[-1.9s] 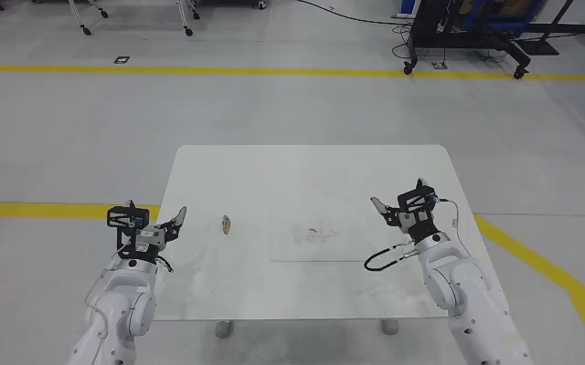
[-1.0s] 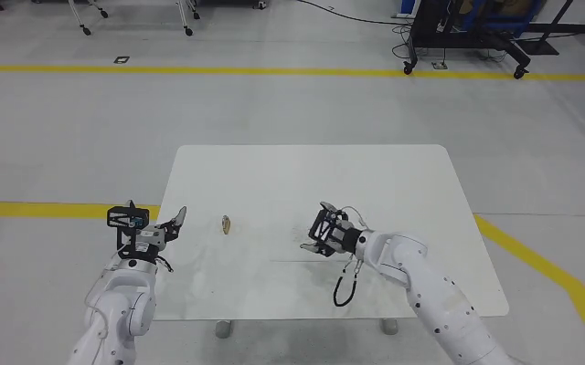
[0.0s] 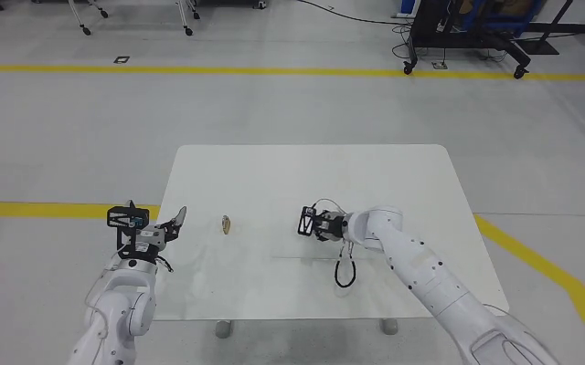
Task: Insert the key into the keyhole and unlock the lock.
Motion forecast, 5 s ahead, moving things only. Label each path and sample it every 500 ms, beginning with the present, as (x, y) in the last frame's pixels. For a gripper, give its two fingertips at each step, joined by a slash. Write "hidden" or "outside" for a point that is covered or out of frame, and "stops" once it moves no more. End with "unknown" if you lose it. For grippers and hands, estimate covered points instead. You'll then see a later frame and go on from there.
small silver key: hidden hidden (315, 213) (311, 217) (302, 219) (283, 219) (276, 216) (272, 214) (267, 211) (265, 214) (275, 236)
robot's left gripper: (132, 203)/(191, 210) (132, 203)/(191, 210) (132, 203)/(191, 210) (174, 203)/(216, 214) (225, 206)/(224, 205) (268, 216)/(266, 226) (271, 215)/(272, 220) (274, 217)/(274, 217) (263, 210)/(263, 210) (260, 212)/(260, 212) (273, 237)/(273, 237)
robot's right gripper: (307, 225)/(307, 224) (309, 221)/(309, 220) (312, 208)/(312, 208) (309, 211)/(309, 211) (304, 209)/(304, 208) (283, 209)/(283, 209) (274, 206)/(274, 205) (274, 205)/(274, 205) (274, 213)/(276, 201) (278, 229)/(281, 210) (291, 239)/(287, 235)

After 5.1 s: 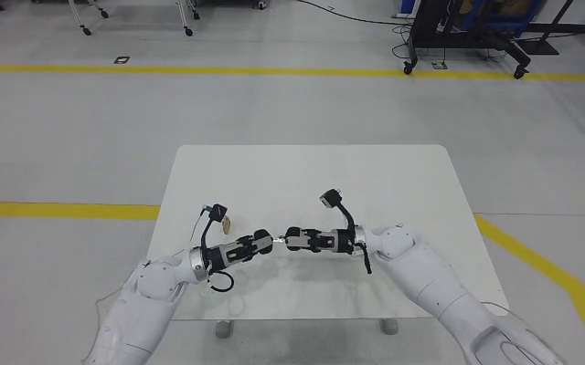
small silver key: (277, 240) (281, 243) (285, 240) (301, 227) (316, 218) (316, 218) (316, 218) (316, 218) (316, 218) (306, 220) (273, 221)
brass padlock: (226, 224) (226, 224) (226, 224) (226, 224) (226, 224) (226, 224) (226, 224) (229, 224) (234, 213) (239, 200) (254, 195)
robot's left gripper: (274, 239)/(274, 239) (278, 242)/(278, 242) (276, 241)/(276, 241) (234, 206)/(258, 228) (217, 210)/(254, 229) (219, 210)/(246, 221) (220, 215)/(238, 222) (228, 220)/(229, 221) (232, 205)/(233, 205) (237, 187)/(238, 187) (257, 188)/(257, 188)
robot's right gripper: (289, 241)/(286, 238) (282, 245)/(281, 243) (281, 248)/(281, 248) (306, 228)/(306, 228) (316, 221)/(316, 221) (316, 221)/(316, 221) (316, 221)/(316, 221) (316, 221)/(316, 221) (316, 221)/(316, 221) (312, 224)/(312, 224) (275, 224)/(275, 224)

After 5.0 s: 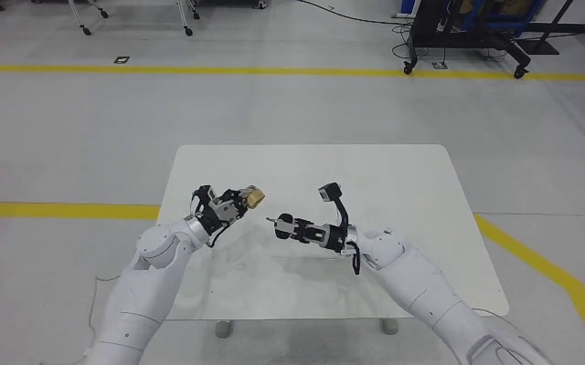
small silver key: (273, 221) (274, 211) (273, 211) (280, 212) (279, 204) (278, 203) (278, 202) (275, 201) (271, 199) stops
brass padlock: (254, 195) (262, 193) (265, 191) (269, 193) (269, 193) (271, 194) (273, 195) (271, 195) (267, 195) stops
robot's left gripper: (257, 188)/(257, 188) (265, 185)/(265, 185) (266, 184)/(266, 183) (269, 185)/(269, 184) (270, 185)/(270, 185) (269, 185)/(269, 185) (272, 186)/(272, 186) (272, 187)/(272, 187) (270, 189)/(270, 189) (273, 190)/(272, 189) (268, 184)/(268, 183)
robot's right gripper: (275, 224)/(275, 224) (273, 211)/(273, 211) (274, 213)/(274, 213) (280, 212)/(280, 213) (279, 206)/(279, 206) (277, 202)/(277, 202) (277, 202)/(278, 202) (276, 197)/(282, 209) (284, 181)/(285, 194) (264, 197)/(265, 197) (269, 195)/(269, 195)

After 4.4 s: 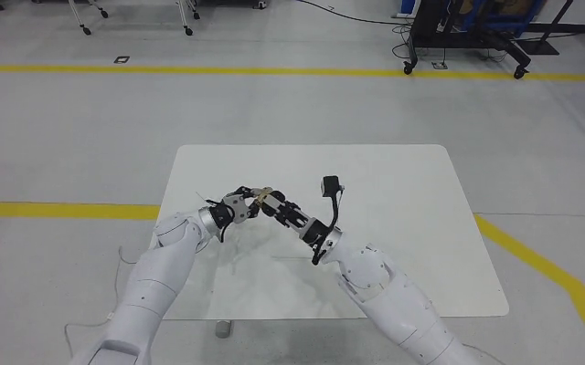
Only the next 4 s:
small silver key: (267, 197) (268, 197) (268, 198) (271, 201) (271, 203) (273, 203) (280, 197) (292, 206) (303, 224)
brass padlock: (264, 195) (264, 193) (264, 191) (266, 193) (268, 194) (270, 195) (274, 193) (284, 201) (295, 216)
robot's left gripper: (271, 189)/(271, 188) (271, 187)/(271, 187) (268, 179)/(268, 179) (272, 184)/(272, 184) (275, 186)/(274, 186) (276, 188)/(276, 188) (276, 186)/(276, 186) (274, 185)/(274, 185) (303, 215)/(303, 215)
robot's right gripper: (265, 196)/(265, 196) (266, 195)/(266, 195) (278, 199)/(268, 227) (270, 201)/(263, 216) (270, 204)/(267, 210) (273, 202)/(273, 203) (283, 196)/(283, 197) (308, 181)/(291, 200) (389, 160)/(348, 191)

